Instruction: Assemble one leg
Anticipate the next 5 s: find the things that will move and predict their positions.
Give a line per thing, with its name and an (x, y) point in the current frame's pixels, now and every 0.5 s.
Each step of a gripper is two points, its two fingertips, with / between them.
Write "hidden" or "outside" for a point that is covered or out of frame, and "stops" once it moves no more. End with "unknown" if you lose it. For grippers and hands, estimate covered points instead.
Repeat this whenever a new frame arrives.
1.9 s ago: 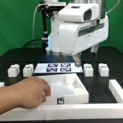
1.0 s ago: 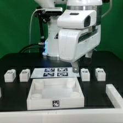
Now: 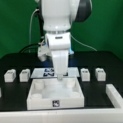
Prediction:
white square tabletop: (56, 93) (56, 93) (56, 93) (56, 93) (68, 97) (77, 99) (82, 100) (86, 100) stops
robot gripper: (60, 81)/(60, 70) (58, 87)/(58, 76) (58, 84)/(58, 82) (58, 84)/(58, 82) (68, 87)/(68, 84) (76, 89)/(75, 86) (80, 90)/(80, 87) (85, 91)/(84, 88) (85, 93)/(83, 86) (85, 95)/(82, 84) (88, 85)/(91, 74)

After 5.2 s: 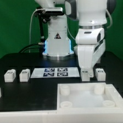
white table leg with tags: (101, 74) (101, 74) (101, 74) (101, 74) (101, 74) (101, 74) (101, 74) (103, 74) (105, 74) (104, 71) (102, 64)
robot gripper: (91, 77)/(97, 67) (90, 76)/(107, 67) (92, 74)/(111, 67) (94, 72)/(114, 67) (95, 72)/(117, 68) (96, 75)/(117, 71) (97, 77)/(116, 74) (99, 77)/(113, 75) (100, 77)/(110, 75) (99, 74)/(109, 72) (96, 66)/(107, 64)

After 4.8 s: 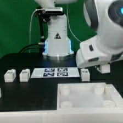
white table leg with tags: (103, 67) (101, 59) (102, 53) (104, 54) (107, 59) (108, 76) (110, 86) (108, 88) (108, 90) (109, 92) (109, 92)
robot gripper: (97, 70)/(108, 68) (95, 60)/(107, 57) (95, 52)/(108, 50) (96, 52)/(111, 49) (99, 57)/(114, 54) (100, 74)/(115, 71) (101, 83)/(116, 80) (99, 85)/(115, 81) (99, 88)/(114, 84) (99, 91)/(116, 87) (95, 93)/(120, 87)

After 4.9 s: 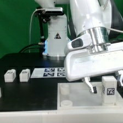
white table leg with tags: (109, 92) (109, 92) (109, 92) (109, 92) (109, 92) (111, 92) (110, 92) stops
robot gripper: (95, 93)/(120, 87) (95, 93)/(121, 87) (96, 84)/(121, 77) (102, 86)/(122, 77) (100, 88)/(122, 79) (104, 86)/(121, 81) (103, 86)/(121, 82) (103, 84)/(120, 84) (106, 81)/(119, 87) (104, 81)/(122, 88) (101, 85)/(122, 86)

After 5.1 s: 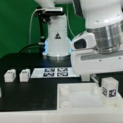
white square tabletop: (86, 100) (86, 100) (86, 100) (85, 98) (85, 97) (84, 96) (84, 96) (84, 96) (84, 96) (85, 96) (86, 98)
white table leg with tags: (110, 92) (109, 93) (110, 92) (109, 90) (109, 88) (108, 87) (108, 87) (107, 87) (106, 87) (106, 88) (108, 90)
robot gripper: (100, 86)/(122, 86) (100, 92)/(122, 83) (101, 94)/(121, 82) (106, 91)/(120, 85) (109, 90)/(119, 87) (111, 89)/(119, 88) (106, 85)/(122, 78) (97, 89)/(119, 79) (98, 88)/(116, 81) (98, 87)/(114, 85) (101, 86)/(113, 89)

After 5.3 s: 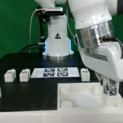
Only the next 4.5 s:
robot gripper: (103, 86)/(112, 91) (102, 85)/(113, 94) (100, 84)/(121, 89) (101, 87)/(122, 88) (102, 90)/(120, 89) (101, 89)/(114, 92) (102, 88)/(111, 95) (102, 89)/(115, 93) (100, 90)/(119, 89) (99, 91)/(122, 86)

